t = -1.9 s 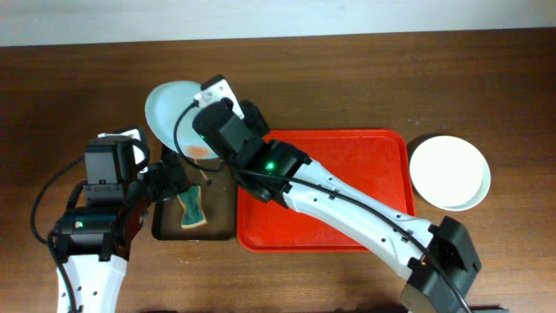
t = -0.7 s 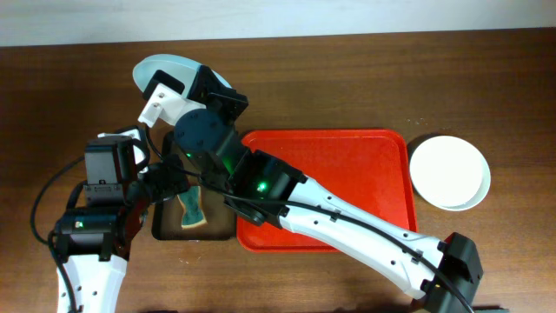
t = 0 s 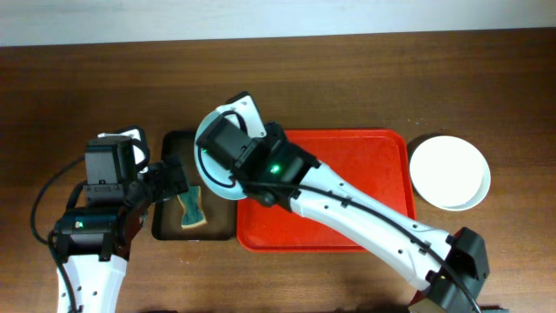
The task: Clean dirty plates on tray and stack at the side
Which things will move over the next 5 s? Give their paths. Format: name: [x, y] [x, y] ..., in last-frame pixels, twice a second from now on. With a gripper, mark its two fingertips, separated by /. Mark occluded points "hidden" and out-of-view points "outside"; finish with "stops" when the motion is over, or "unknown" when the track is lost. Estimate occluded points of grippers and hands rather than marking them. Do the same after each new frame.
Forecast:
light blue plate: [234, 156] [250, 158] [358, 140] [414, 160] [456, 175] [449, 171] stops
robot's right gripper: [260, 133]/[260, 133] [291, 146]/[292, 146] [399, 147]/[399, 147] [498, 187]/[498, 187] [492, 201]/[493, 202] [467, 192]/[497, 218] [375, 181]/[414, 184] [371, 181]/[410, 183] [384, 160]/[428, 161] [428, 192]/[486, 191] [423, 211]/[479, 206]

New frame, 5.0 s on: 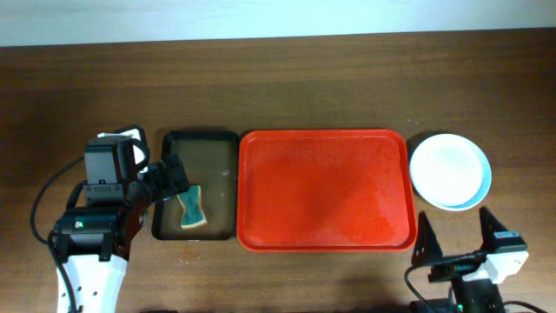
robot's left gripper: [134, 177]/[180, 164] [134, 178]/[180, 164] [134, 178]/[180, 164] [134, 178]/[180, 164] [134, 178]/[180, 164] [107, 187]/[161, 174] [108, 215]/[161, 204] [103, 209]/[157, 204] [113, 184]/[168, 190] [148, 199]/[191, 196] [147, 199]/[190, 196]
robot's right gripper: [423, 211]/[479, 206] [423, 181]/[482, 173] [387, 190]/[431, 187] [387, 190]/[431, 187] [387, 190]/[431, 187] [387, 190]/[431, 187] [387, 190]/[432, 187] [387, 190]/[432, 187] [387, 190]/[432, 187] [387, 190]/[432, 187] [382, 192]/[426, 186]

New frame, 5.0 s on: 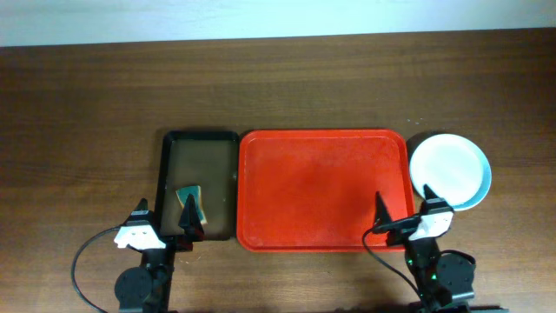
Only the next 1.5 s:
robot's right gripper: [382, 192]/[426, 186] [368, 197]/[413, 186] [387, 191]/[435, 185] [387, 192]/[435, 185]

